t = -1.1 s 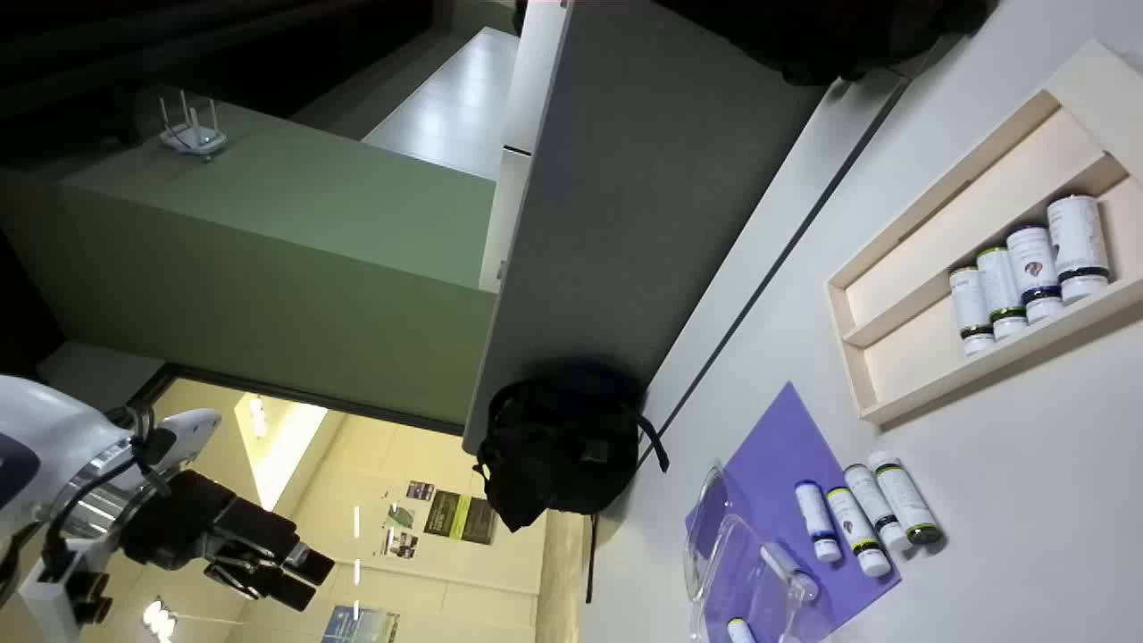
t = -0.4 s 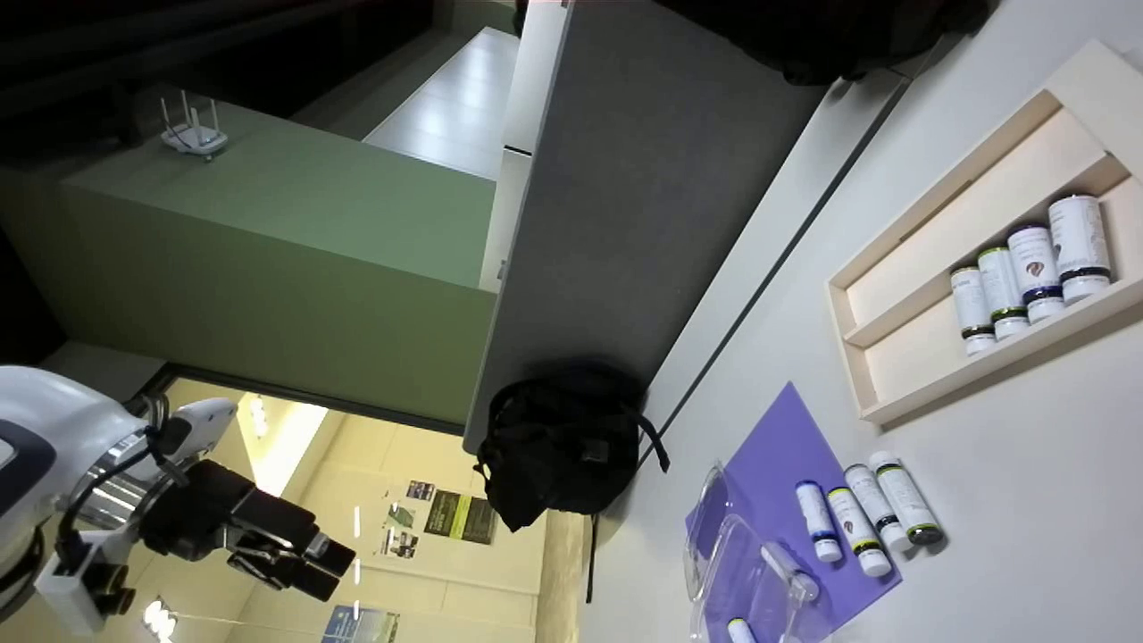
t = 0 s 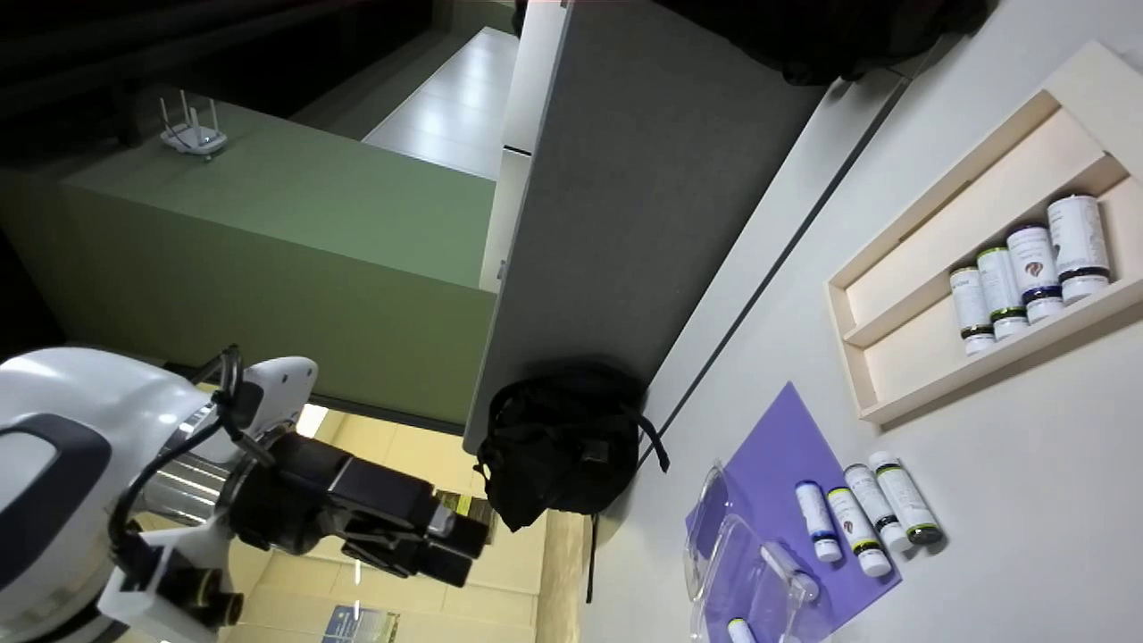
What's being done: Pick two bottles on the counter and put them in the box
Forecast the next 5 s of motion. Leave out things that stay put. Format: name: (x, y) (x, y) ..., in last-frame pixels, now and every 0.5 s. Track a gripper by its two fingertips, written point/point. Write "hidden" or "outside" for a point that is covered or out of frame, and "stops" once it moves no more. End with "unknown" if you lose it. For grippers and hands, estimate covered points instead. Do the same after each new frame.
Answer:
white bottle with green band: (905, 500) (905, 500) (905, 500) (905, 500) (905, 500) (905, 500) (905, 500) (911, 496) (919, 490) (926, 484) (897, 457)
white bottle with black band: (875, 507) (875, 507) (875, 507) (875, 507) (875, 507) (875, 507) (875, 507) (881, 504) (889, 501) (898, 497) (869, 464)
gripper: (484, 538)/(468, 570) (593, 556)/(567, 595) (591, 554)/(565, 594) (648, 405)/(616, 461) (679, 341)/(646, 402) (717, 350)/(678, 408) (851, 447)/(788, 491) (933, 492)/(857, 532) (969, 487)/(897, 521) (978, 483)/(904, 518) (960, 478)/(925, 493)

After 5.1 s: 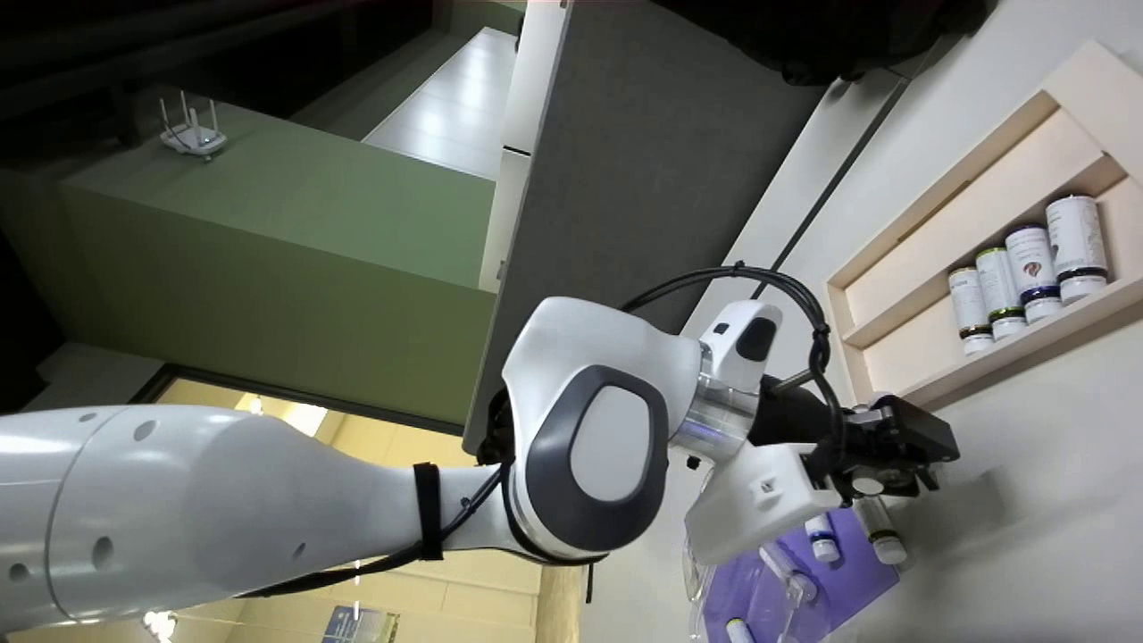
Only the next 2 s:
white bottle with green band: (893, 454) (756, 442) (720, 519) (691, 602) (745, 616)
white bottle with black band: (864, 459) (734, 446) (698, 522) (670, 605) (725, 625)
gripper: (950, 476)/(921, 488) (802, 456)/(791, 465) (713, 576)/(703, 583) outside (734, 635)/outside

